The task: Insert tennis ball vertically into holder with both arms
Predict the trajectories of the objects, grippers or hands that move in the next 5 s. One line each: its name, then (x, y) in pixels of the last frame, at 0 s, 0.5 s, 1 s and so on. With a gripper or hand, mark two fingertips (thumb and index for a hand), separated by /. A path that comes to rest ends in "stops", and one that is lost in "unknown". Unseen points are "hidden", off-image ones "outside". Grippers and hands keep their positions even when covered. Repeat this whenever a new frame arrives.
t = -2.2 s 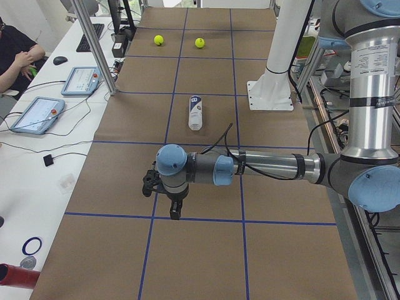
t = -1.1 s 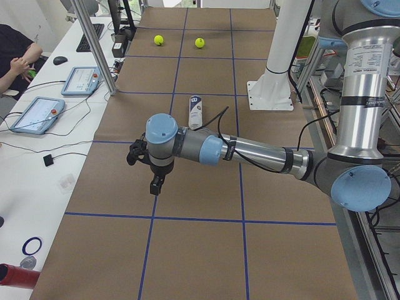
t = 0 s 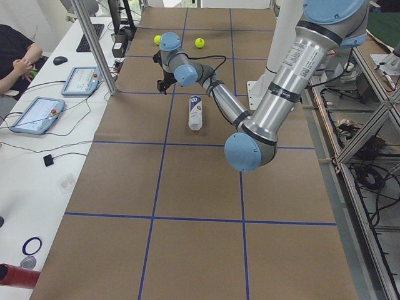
clear tennis ball can: (196, 112) (196, 112) (196, 112) (196, 112) (196, 112) (196, 112) (194, 106) (192, 98) (189, 90) (182, 85) (174, 80)
robot's left gripper: (167, 93)/(182, 86) (182, 89)/(196, 86) (186, 95)/(201, 94) (187, 95)/(201, 96) (187, 97)/(201, 98) (188, 100)/(202, 101) (189, 100)/(203, 102) (188, 93)/(199, 95) (180, 68)/(191, 69) (169, 51)/(178, 47) (161, 59)/(169, 53)

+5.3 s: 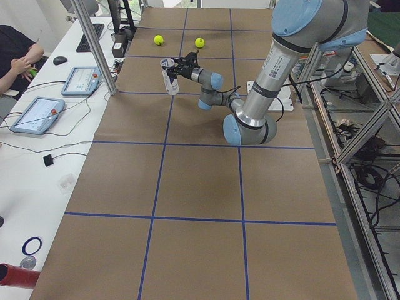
clear tennis ball can: (170, 77) (171, 80) (173, 82) stops
hand on the left: (24, 58)/(31, 64) (24, 59)/(31, 65) (24, 59)/(31, 65) (24, 59)/(31, 66) (29, 70)/(35, 72) (30, 73)/(37, 74) stops
hand on the right: (34, 69)/(31, 81) (34, 70)/(30, 81) (33, 70)/(30, 81) (33, 70)/(30, 82) (33, 70)/(29, 79) (26, 62)/(22, 69) (14, 47)/(11, 53) (2, 33)/(0, 37) (2, 21)/(0, 21) (3, 8)/(0, 6) outside
robot's left gripper: (164, 67)/(171, 60) (165, 71)/(173, 64) (166, 74)/(174, 67) (166, 75)/(175, 67) (165, 62)/(175, 54) (158, 49)/(168, 41) (150, 57)/(161, 49) (154, 76)/(164, 66) (168, 92)/(173, 81) (181, 93)/(186, 82) (182, 93)/(187, 82)
robot's right gripper: (192, 2)/outside (192, 2)/outside (192, 2)/outside (192, 2)/outside (192, 2)/outside (190, 2)/outside (189, 2)/outside (191, 4)/outside (191, 6)/(192, 2) (192, 18)/(193, 13) (195, 33)/(196, 28)

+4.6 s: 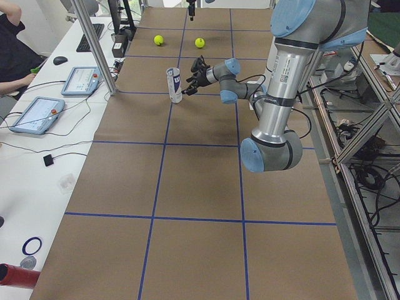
yellow tennis ball: (199, 43) (199, 43) (199, 43) (199, 43) (199, 42) (194, 39) (189, 36) (184, 33) (179, 31) (176, 31) (174, 32)
hand on the right: (3, 6)/(0, 3) outside outside outside (38, 62)/(39, 69) (39, 62)/(40, 68) stops
robot's left gripper: (182, 92)/(187, 82) (182, 93)/(187, 83) (182, 94)/(187, 83) (182, 94)/(187, 83) (182, 94)/(186, 83) (182, 94)/(186, 84) (186, 98)/(191, 88) (189, 98)/(194, 88) (186, 98)/(191, 89) (180, 93)/(184, 84) (173, 90)/(179, 81)
robot's right gripper: (192, 21)/(194, 16) (195, 35)/(196, 30) (197, 40)/(198, 34) (199, 43)/(200, 37) (201, 47)/(202, 41) (199, 46)/(199, 42) (194, 41)/(194, 37) (185, 37)/(186, 34) (179, 34)/(181, 31) (176, 34)/(178, 32) (176, 36)/(177, 34)

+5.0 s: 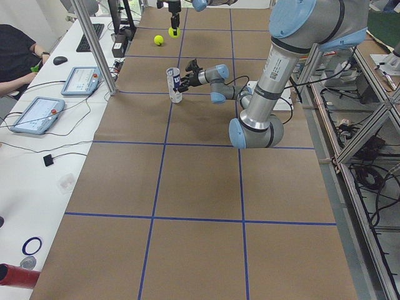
yellow tennis ball: (174, 32) (172, 34) (170, 35) (168, 40) (166, 49) (164, 57) (167, 63) (170, 69) (170, 74) (171, 80) (169, 80)
robot's right gripper: (176, 36)/(177, 34) (175, 37)/(177, 35) (172, 38)/(174, 35) (168, 42)/(171, 40) (163, 52)/(166, 49) (166, 63)/(169, 60) (169, 66)/(172, 62) (171, 67)/(174, 62) (171, 67)/(174, 62) (163, 58)/(166, 52) (156, 39)/(156, 33)

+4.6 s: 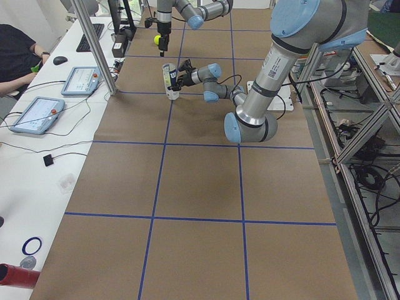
yellow tennis ball: (159, 40) (159, 40) (159, 40) (159, 40) (159, 40) (159, 39) (156, 40) (152, 40) (149, 40) (156, 47) (163, 54)
robot's right gripper: (161, 54)/(164, 49) (156, 38)/(155, 31) (154, 38)/(152, 31) (156, 40)/(153, 33) (159, 42)/(155, 34) (161, 43)/(157, 36) (160, 43)/(157, 38) (150, 40)/(149, 36) (148, 41)/(150, 40) (156, 45)/(158, 44) (163, 57)/(165, 55)

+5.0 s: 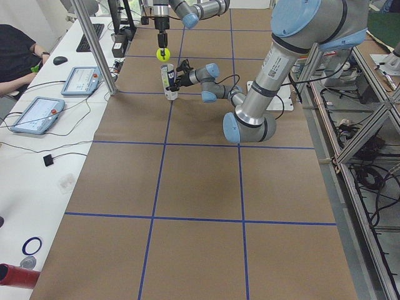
yellow tennis ball: (169, 81) (170, 82) (170, 82) (170, 85) (173, 96) stops
yellow tennis ball: (163, 54) (165, 60) (166, 65) (168, 73) (171, 88) stops
robot's left gripper: (167, 89)/(171, 83) (167, 89)/(171, 83) (167, 89)/(171, 83) (167, 90)/(171, 84) (167, 91)/(172, 83) (167, 91)/(173, 83) (168, 92)/(173, 84) (175, 95)/(181, 87) (187, 95)/(193, 87) (183, 94)/(191, 86) (156, 100)/(163, 92)
robot's right gripper: (163, 57)/(165, 55) (167, 64)/(168, 61) (166, 63)/(168, 60) (165, 62)/(168, 58) (165, 62)/(168, 58) (165, 61)/(169, 58) (166, 59)/(169, 56) (162, 47)/(166, 45) (156, 35)/(161, 34) (156, 21)/(160, 21) (162, 20)/(164, 17)

